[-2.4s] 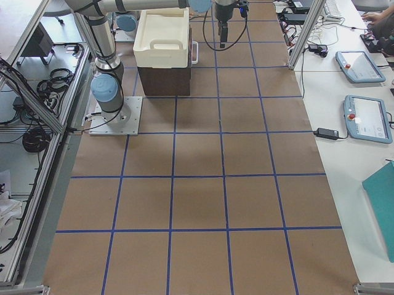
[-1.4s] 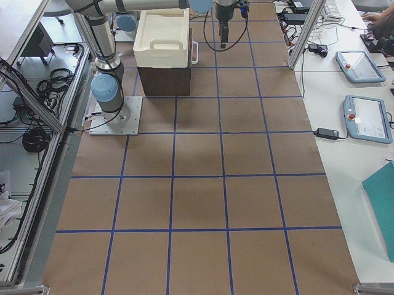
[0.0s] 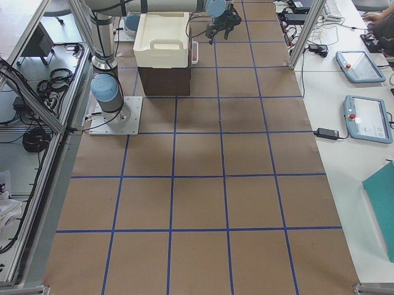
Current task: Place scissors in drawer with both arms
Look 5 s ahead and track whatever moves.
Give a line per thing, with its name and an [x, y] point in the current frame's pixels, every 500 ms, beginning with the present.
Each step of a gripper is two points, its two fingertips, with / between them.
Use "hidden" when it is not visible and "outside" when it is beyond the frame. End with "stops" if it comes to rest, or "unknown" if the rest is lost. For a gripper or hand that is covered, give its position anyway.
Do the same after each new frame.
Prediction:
robot's left gripper: [201, 3]/[203, 11] [202, 7]/[203, 14] [202, 9]/[203, 15] [199, 13]/[200, 19] [195, 13]/[195, 18] [195, 13]/[195, 18] [196, 13]/[196, 18] [196, 14]/[197, 19] [197, 15]/[197, 19] [197, 16]/[197, 18] [199, 13]/[199, 15]
robot's right gripper: [225, 40]/[211, 44] [219, 47]/[205, 47] [217, 52]/[203, 50] [216, 53]/[202, 51] [214, 54]/[200, 51] [213, 55]/[199, 52] [213, 55]/[199, 52] [213, 55]/[199, 51] [210, 54]/[197, 50] [209, 55]/[195, 50] [208, 57]/[194, 52]

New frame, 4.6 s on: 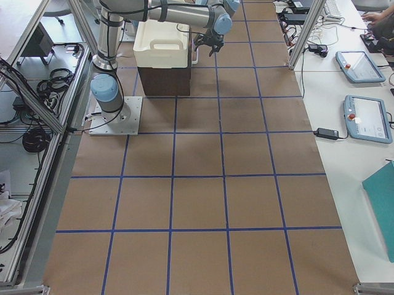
wooden drawer with white handle: [176, 55] [176, 55] [176, 55] [176, 55] [179, 55] [182, 55] [186, 55] [190, 55] [192, 55] [195, 55] [198, 56]
robot's left gripper: [197, 16]/[197, 18] [200, 11]/[200, 14] [203, 2]/[202, 5] outside outside outside stops
robot's right gripper: [209, 56]/[195, 51] [208, 57]/[194, 52] [208, 57]/[195, 53] [208, 59]/[194, 54] [211, 58]/[198, 55] [215, 58]/[201, 56] [219, 58]/[206, 58] [222, 58]/[209, 58] [225, 57]/[212, 57] [228, 55]/[214, 56] [230, 55]/[217, 56]

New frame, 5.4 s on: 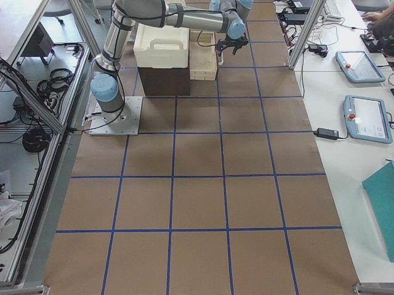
orange-handled scissors: hidden hidden hidden hidden hidden hidden hidden hidden [206, 18] [204, 30] [203, 42]
robot's left gripper: outside outside outside outside outside outside outside [207, 7]/[202, 7] [209, 22]/[204, 21] [208, 39]/[203, 38] [207, 47]/[202, 46]
robot's right gripper: [233, 55]/[220, 56] [235, 55]/[222, 57] [238, 55]/[225, 57] [239, 55]/[226, 58] [238, 51]/[225, 53] [237, 42]/[224, 47] [237, 35]/[231, 45] [234, 33]/[233, 43] [234, 30]/[233, 41] [233, 33]/[234, 44] [234, 36]/[236, 47]

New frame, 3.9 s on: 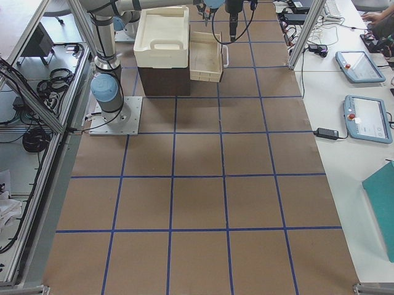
orange-handled scissors: [206, 16] [205, 28] [203, 40] [202, 50] [201, 51] stops
robot's left gripper: [209, 19]/[204, 18] [209, 36]/[204, 35] [207, 46]/[202, 45] [204, 50]/[199, 49] [204, 51]/[198, 50] [210, 49]/[194, 48] [213, 41]/[197, 41] [218, 16]/[202, 19] outside outside outside
robot's right gripper: [234, 30]/[233, 41] [233, 33]/[233, 44] [234, 35]/[235, 47] [234, 37]/[237, 49] [234, 38]/[236, 49] [234, 38]/[236, 49] [232, 40]/[235, 52] [231, 39]/[234, 50] [230, 37]/[233, 49] [228, 37]/[230, 49] [225, 38]/[227, 50]

